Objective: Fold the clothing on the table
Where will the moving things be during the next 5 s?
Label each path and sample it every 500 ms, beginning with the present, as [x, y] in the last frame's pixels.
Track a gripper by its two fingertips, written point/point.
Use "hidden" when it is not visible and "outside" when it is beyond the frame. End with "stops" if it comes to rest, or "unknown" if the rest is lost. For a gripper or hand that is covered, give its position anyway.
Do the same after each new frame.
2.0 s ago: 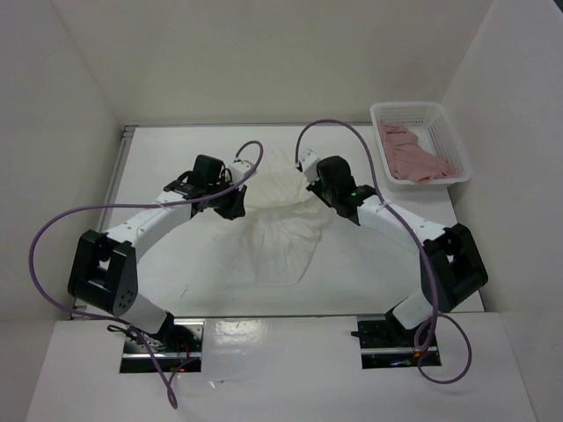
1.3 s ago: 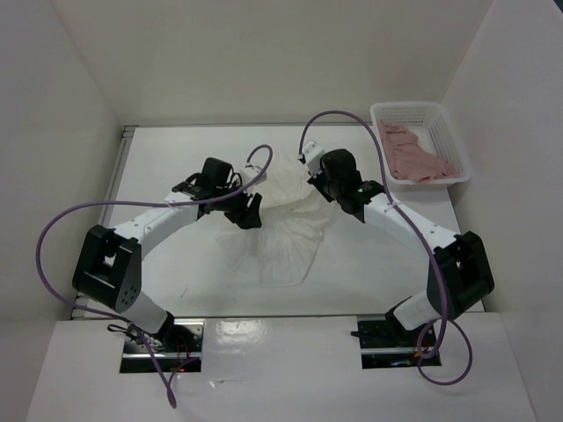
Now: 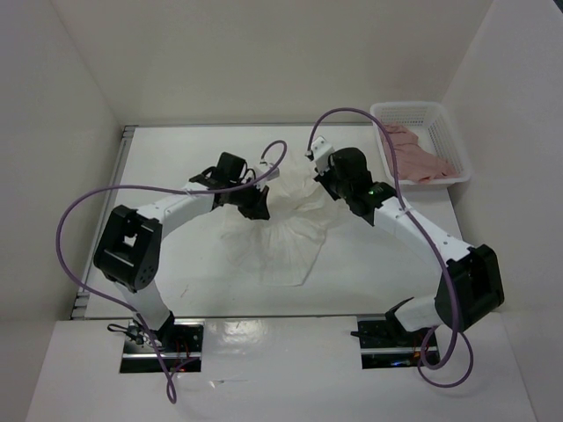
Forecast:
white ruffled skirt: [281, 224] [237, 212] [211, 214] [218, 229] [246, 209] [285, 189] [276, 213] stops
robot's left gripper: [269, 217]/[269, 217] [231, 150]/[231, 150] [212, 168]/[212, 168] [222, 179]/[222, 179] [249, 151]/[249, 151] [246, 161]/[246, 161] [227, 210]/[227, 210] [213, 210]/[213, 210] [209, 217]/[209, 217] stops
robot's right gripper: [330, 179]/[330, 179] [351, 148]/[351, 148] [344, 165]/[361, 153] [319, 190]/[333, 177] [325, 194]/[339, 183] [327, 191]/[341, 180] [316, 202]/[329, 189] [285, 243]/[292, 226] [278, 261]/[282, 243] [258, 272]/[261, 254] [262, 272]/[264, 255]

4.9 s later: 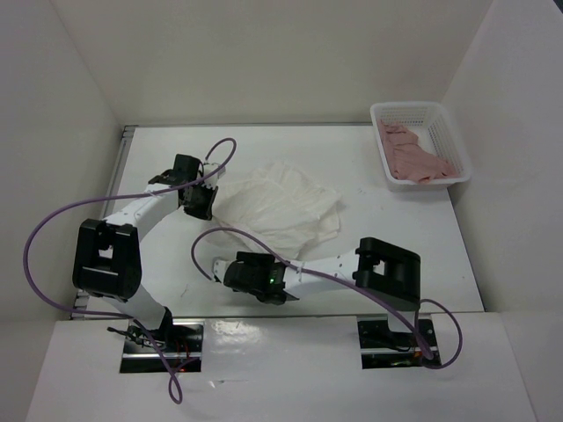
white ruffled skirt: [278, 212] [278, 212] [277, 209] [274, 205] [274, 204] [274, 204] [274, 203] [274, 203] [274, 202] [273, 200] [269, 200]
robot's right gripper: [260, 272]/[263, 254] [266, 267]/[268, 254] [271, 253]/[271, 253] [285, 217]/[285, 217] [293, 203]/[302, 193] [269, 244]/[280, 221] [269, 263]/[276, 240] [268, 260]/[273, 239] [275, 247]/[276, 242] [283, 229]/[283, 229] [288, 212]/[288, 212]

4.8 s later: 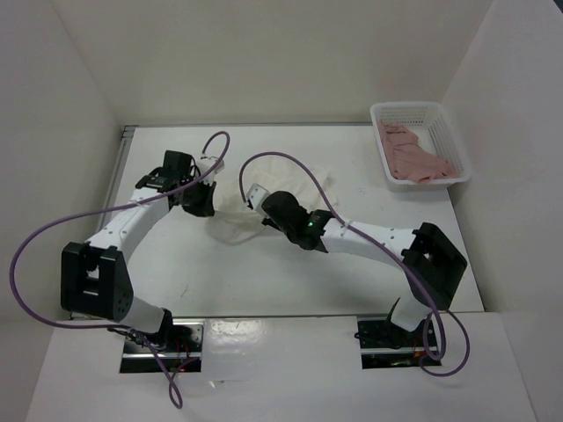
white ruffled skirt: [271, 199] [266, 203] [264, 210] [262, 205] [266, 207] [267, 219] [267, 233] [267, 216] [267, 198] [271, 228] [275, 251]
robot's left gripper: [213, 213]/[213, 213] [220, 199]/[220, 199] [214, 182]/[214, 182] [205, 167]/[205, 167] [202, 171]/[202, 171] [211, 184]/[211, 184] [225, 193]/[225, 193] [225, 173]/[225, 173] [206, 164]/[206, 164] [207, 195]/[207, 195] [229, 205]/[229, 205]
robot's right gripper: [287, 213]/[287, 213] [291, 198]/[291, 198] [304, 167]/[304, 167] [311, 155]/[311, 155] [323, 156]/[323, 156] [319, 172]/[319, 172] [304, 187]/[304, 187] [314, 170]/[314, 170] [321, 157]/[321, 157] [318, 185]/[318, 185] [305, 204]/[305, 204]

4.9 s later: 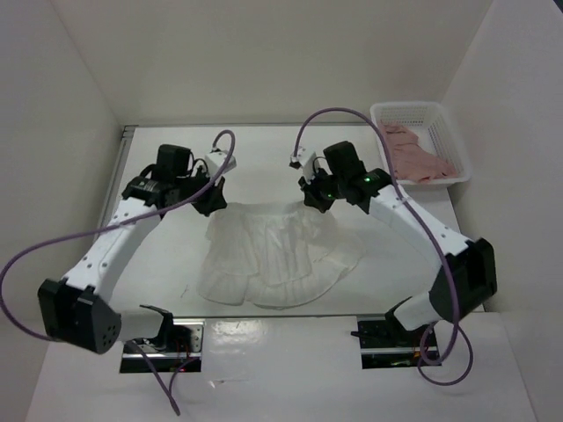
white ruffled skirt: [275, 255] [276, 238] [277, 221] [277, 204] stops
robot's left gripper: [226, 204]/[226, 204] [233, 184]/[233, 184] [239, 167]/[239, 167] [221, 147]/[236, 152] [207, 145]/[231, 150] [193, 147]/[220, 152] [189, 172]/[215, 177] [193, 166]/[217, 170] [203, 161]/[225, 165] [211, 158]/[231, 163] [217, 155]/[236, 160]
robot's right gripper: [305, 202]/[305, 202] [306, 187]/[306, 187] [312, 169]/[312, 169] [317, 160]/[331, 153] [325, 149]/[350, 143] [334, 140]/[363, 134] [320, 166]/[345, 158] [316, 164]/[340, 156] [310, 164]/[333, 156] [305, 166]/[325, 157] [298, 157]/[317, 149]

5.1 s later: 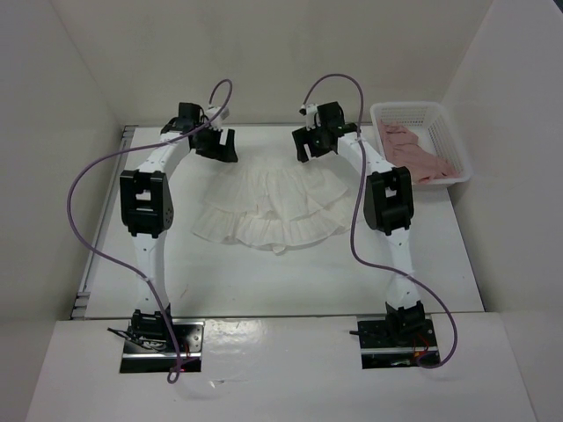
robot's left gripper: [218, 155]/[237, 160] [219, 158]/[236, 164] [225, 163]/[235, 167] [229, 157]/[231, 158] [224, 155]/[239, 161] [238, 137]/[251, 144] [244, 158]/[254, 162] [247, 163]/[258, 168] [249, 163]/[258, 167] [253, 173]/[254, 173] [253, 168]/[253, 168]
robot's right gripper: [298, 159]/[316, 151] [302, 169]/[316, 164] [309, 167]/[312, 166] [314, 153]/[315, 153] [312, 158]/[318, 154] [311, 165]/[319, 160] [312, 164]/[319, 160] [321, 159]/[333, 154] [323, 159]/[335, 153] [320, 163]/[331, 158] [317, 163]/[328, 158]

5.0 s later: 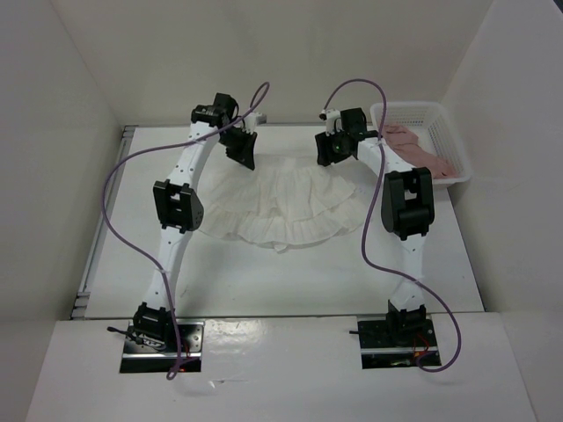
white ruffled skirt: [281, 200] [281, 200] [281, 200] [283, 195] [281, 202] [278, 212] [273, 225] [261, 237] stops
robot's left gripper: [253, 168]/[253, 168] [251, 172]/[251, 172] [250, 171]/[250, 171] [245, 165]/[245, 165] [235, 192]/[235, 192] [231, 206]/[231, 206] [231, 228]/[231, 229] [220, 238]/[228, 246] [215, 225]/[235, 244] [213, 222]/[235, 238] [211, 229]/[234, 240]
robot's right gripper: [317, 163]/[328, 158] [309, 159]/[318, 155] [314, 167]/[314, 167] [319, 149]/[319, 149] [318, 169]/[318, 169] [321, 190]/[321, 190] [322, 209]/[322, 209] [320, 230]/[326, 222] [318, 234]/[333, 216] [310, 225]/[328, 209] [302, 227]/[322, 214]

